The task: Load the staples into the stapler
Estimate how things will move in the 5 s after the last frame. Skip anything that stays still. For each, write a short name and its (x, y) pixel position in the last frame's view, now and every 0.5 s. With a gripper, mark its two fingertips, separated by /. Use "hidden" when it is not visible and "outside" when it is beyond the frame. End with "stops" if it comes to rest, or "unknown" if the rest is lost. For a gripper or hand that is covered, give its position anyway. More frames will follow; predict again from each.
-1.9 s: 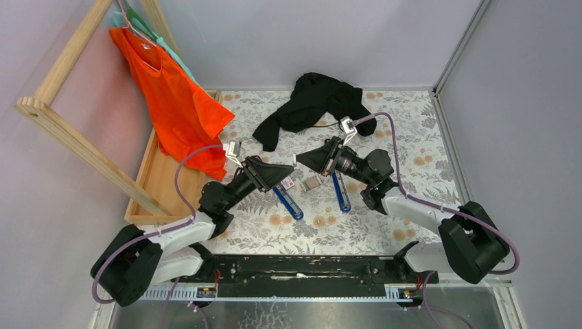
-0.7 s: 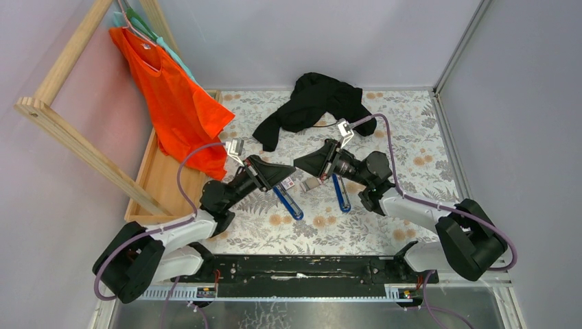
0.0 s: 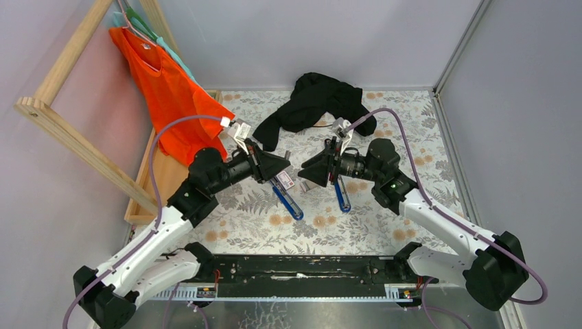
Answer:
strip of staples: (288, 155) (289, 167) (290, 178) (291, 185) (292, 185) hidden hidden hidden hidden hidden hidden
robot's left gripper: (288, 160)/(290, 161) (286, 176)/(288, 178) (287, 181)/(289, 183) (289, 183)/(290, 185) (289, 184)/(290, 186) (283, 177)/(289, 187) (258, 174)/(277, 180) (247, 176)/(270, 175) stops
robot's right gripper: (298, 172)/(302, 165) (298, 182)/(301, 165) (294, 183)/(290, 165) (293, 186)/(290, 172) (291, 183)/(290, 179) (293, 181)/(293, 179) (311, 169)/(313, 168) (336, 171)/(338, 170) (342, 175)/(344, 175) (341, 180)/(343, 180) (342, 184)/(345, 184)

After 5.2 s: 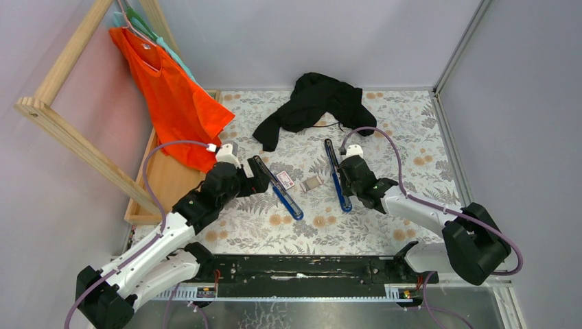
robot's left gripper: (247, 180)/(269, 176) (247, 180)/(269, 176) (247, 180)/(269, 176) (247, 180)/(270, 176) (248, 180)/(270, 176) (251, 185)/(273, 180) (252, 193)/(271, 183) (257, 190)/(272, 177) (258, 192)/(267, 178) (263, 186)/(267, 176) (263, 184)/(265, 181)
robot's right gripper: (343, 184)/(345, 183) (344, 184)/(346, 184) (344, 185)/(346, 184) (343, 185)/(347, 185) (340, 186)/(348, 184) (304, 200)/(316, 191) (292, 213)/(301, 202) (295, 211)/(297, 207) stops

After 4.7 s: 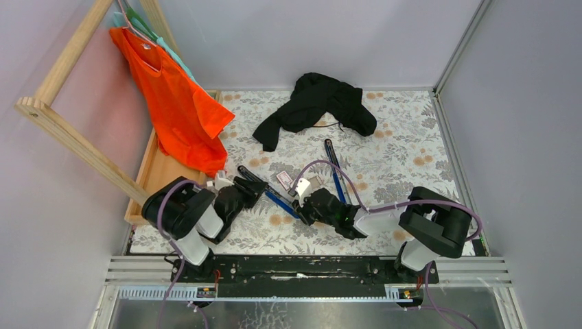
blue stapler: (273, 193) (275, 189) (281, 192) (283, 197) (284, 199) (283, 200) (282, 201) (280, 201) (279, 202) (277, 201) (275, 200)
robot's left gripper: (262, 186)/(265, 180) (263, 181)/(266, 178) (267, 178)/(278, 176) (264, 176)/(280, 176) (264, 179)/(283, 181) (263, 182)/(286, 185) (264, 185)/(287, 187) (263, 187)/(285, 186) (248, 186)/(269, 179) (243, 188)/(263, 179) (244, 189)/(264, 180)
robot's right gripper: (293, 211)/(296, 208) (292, 210)/(295, 207) (293, 209)/(295, 206) (290, 209)/(293, 206) (289, 209)/(291, 206) (287, 208)/(289, 205) (285, 207)/(288, 204) (285, 208)/(288, 205) (292, 213)/(301, 200) (283, 205)/(290, 195) (279, 205)/(283, 199)

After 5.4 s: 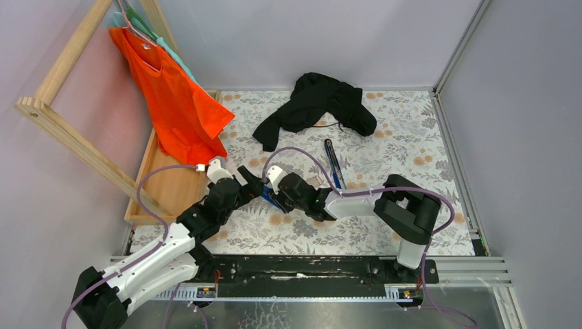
blue stapler: (272, 197) (263, 187) (260, 183) stops
blue stapler: (338, 175) (338, 175) (338, 175) (338, 175) (338, 175) (340, 178) (336, 180) (332, 179) (329, 176) stops
robot's left gripper: (242, 190)/(262, 180) (234, 189)/(254, 176) (240, 182)/(260, 171) (267, 180)/(287, 172) (289, 172)/(309, 167) (308, 168)/(326, 163) (320, 168)/(335, 161) (320, 168)/(332, 159) (316, 162)/(325, 155) (316, 158)/(322, 155) (319, 157)/(327, 158)
robot's right gripper: (276, 200)/(280, 195) (265, 190)/(274, 182) (296, 181)/(311, 172) (335, 186)/(351, 183) (341, 190)/(352, 189) (343, 195)/(347, 194) (338, 196)/(342, 195) (336, 195)/(340, 194) (331, 191)/(334, 190) stops

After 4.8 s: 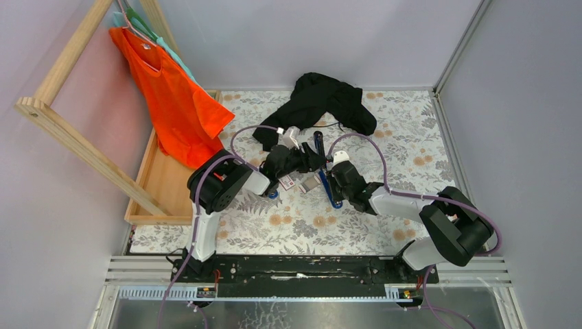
blue stapler: (326, 173) (331, 180) (332, 185) (332, 186) (333, 185) (334, 185) (334, 185) (334, 185) (333, 185) (330, 182) (331, 178)
robot's left gripper: (318, 157)/(325, 156) (319, 158)/(330, 160) (317, 162)/(331, 167) (315, 165)/(332, 172) (314, 165)/(332, 172) (314, 162)/(332, 169) (304, 159)/(324, 163) (274, 164)/(297, 167) (266, 167)/(290, 170) stops
robot's right gripper: (331, 190)/(334, 188) (331, 189)/(334, 188) (330, 188)/(333, 187) (330, 187)/(333, 185) (331, 187)/(337, 185) (330, 190)/(343, 186) (334, 186)/(350, 182) (333, 184)/(347, 179) (336, 188)/(343, 186) (332, 188)/(339, 186) (330, 184)/(337, 181)

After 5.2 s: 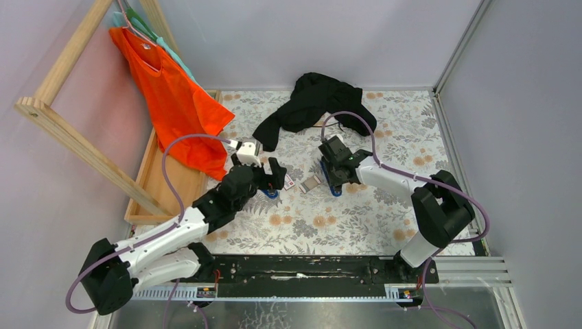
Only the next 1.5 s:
robot's left gripper: (261, 165)/(285, 168) (251, 166)/(275, 164) (230, 161)/(254, 157) (203, 159)/(227, 154)
robot's right gripper: (333, 181)/(340, 179) (335, 174)/(349, 171) (357, 164)/(384, 162) (384, 166)/(412, 169)

